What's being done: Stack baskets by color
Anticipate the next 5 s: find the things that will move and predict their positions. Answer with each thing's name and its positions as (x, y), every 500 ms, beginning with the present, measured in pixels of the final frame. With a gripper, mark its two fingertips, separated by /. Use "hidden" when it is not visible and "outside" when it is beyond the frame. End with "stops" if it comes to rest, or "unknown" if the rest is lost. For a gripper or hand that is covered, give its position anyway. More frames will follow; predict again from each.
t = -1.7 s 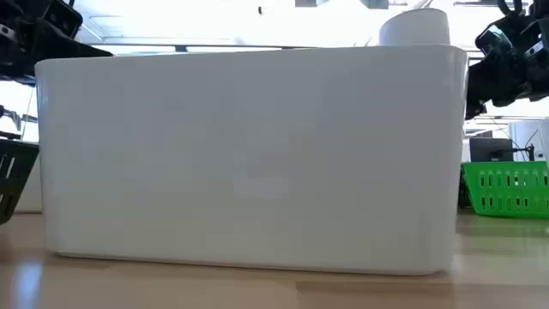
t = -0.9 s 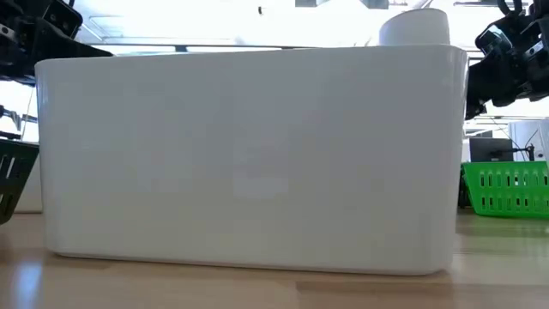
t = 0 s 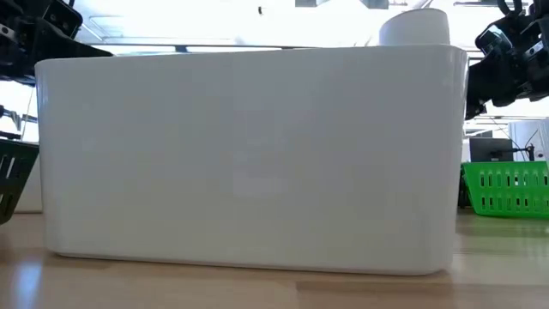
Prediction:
left gripper: (117, 58)/(103, 76) (117, 58)/(103, 76) (117, 58)/(103, 76) (117, 58)/(103, 75) (119, 58)/(106, 74) (122, 38)/(126, 55) (140, 26)/(149, 38) (171, 21)/(174, 30) (188, 45)/(176, 54) (182, 78)/(159, 85) (168, 101)/(142, 107)

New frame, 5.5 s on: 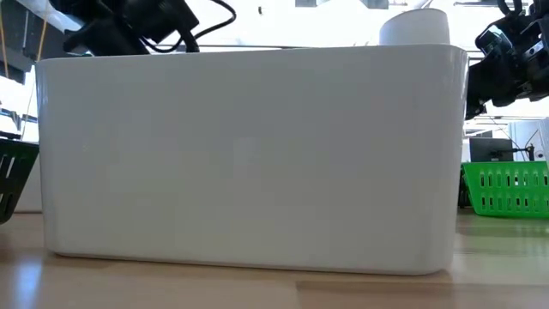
left gripper: (154, 124)/(124, 129) (144, 135)/(123, 138) (133, 145)/(121, 147) (138, 144)/(133, 146) (201, 103)/(197, 105) (246, 74)/(241, 77) (248, 31)/(244, 35) (215, 67)/(211, 71) (208, 127)/(202, 129) (217, 148)/(205, 150) (237, 124)/(212, 127)

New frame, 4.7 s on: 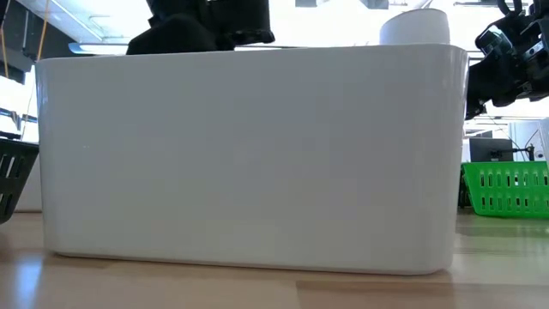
green slotted basket: (512, 189) (512, 189) (512, 189) (512, 189) (512, 189) (512, 189) (512, 189) (512, 189) (515, 189) (521, 189) (523, 189)
left gripper: (221, 150)/(206, 152) (247, 107)/(216, 110) (252, 70)/(231, 75) (219, 88)/(195, 91) (221, 67)/(192, 73) (204, 43)/(164, 49) (200, 36)/(157, 44) stops
right gripper: (420, 105)/(433, 125) (420, 105)/(433, 125) (420, 105)/(433, 125) (420, 106)/(437, 132) (413, 47)/(450, 90) (418, 19)/(463, 54) (419, 44)/(459, 66) (419, 86)/(453, 96) (424, 126)/(451, 132) (438, 159)/(453, 162) (435, 167)/(443, 169)

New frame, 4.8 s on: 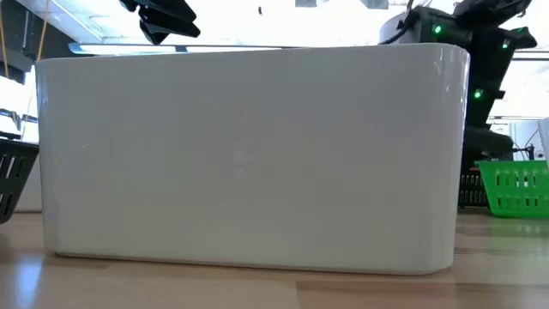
black slotted basket: (459, 186) hidden hidden hidden (302, 46) hidden hidden hidden hidden hidden hidden
left gripper: (200, 33)/(156, 44) (198, 38)/(155, 44) (195, 42)/(162, 47) (189, 47)/(185, 57) (184, 53)/(176, 63) (177, 58)/(166, 67) (170, 63)/(156, 71) (165, 64)/(151, 72) (161, 64)/(147, 72) stops
right gripper: (446, 179)/(455, 180) (419, 150)/(425, 152) (384, 116)/(388, 118) (325, 64)/(329, 67) (288, 37)/(292, 41) (283, 75)/(287, 78) (277, 113)/(282, 115) (278, 135)/(283, 136) (281, 153)/(286, 154) (281, 154)/(289, 156) (280, 156)/(292, 158)

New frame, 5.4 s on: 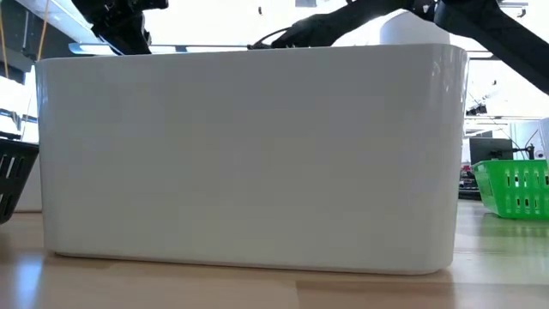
right gripper: (274, 151)/(298, 153) (271, 130)/(300, 132) (283, 127)/(313, 129) (308, 122)/(339, 124) (333, 117)/(365, 119) (365, 108)/(397, 109) (425, 81)/(452, 79) (478, 55)/(507, 83) (516, 56)/(542, 82) (530, 53)/(547, 84) (537, 61)/(547, 91)

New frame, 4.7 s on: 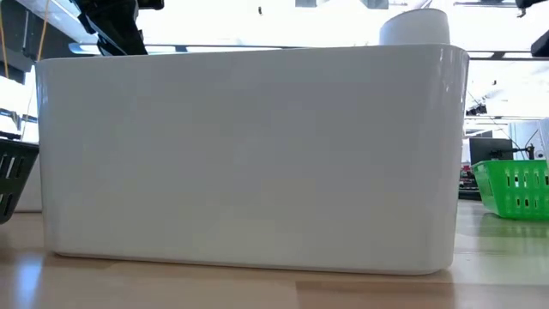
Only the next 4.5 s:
white plastic jug: (547, 161) hidden hidden hidden (547, 122) (504, 71) (460, 20) (404, 0) (358, 0) (322, 3)
left gripper: (152, 71)/(136, 78) (152, 71)/(136, 78) (152, 71)/(136, 78) (152, 71)/(136, 78) (152, 71)/(136, 78) (148, 73)/(132, 80) (144, 76)/(129, 82) (142, 76)/(128, 82) (139, 78)/(124, 84) (136, 79)/(122, 85)
right gripper: (534, 52)/(547, 86) (539, 67)/(547, 94) (542, 76)/(547, 99) (547, 93)/(547, 107) (540, 74)/(547, 77) outside outside outside outside outside

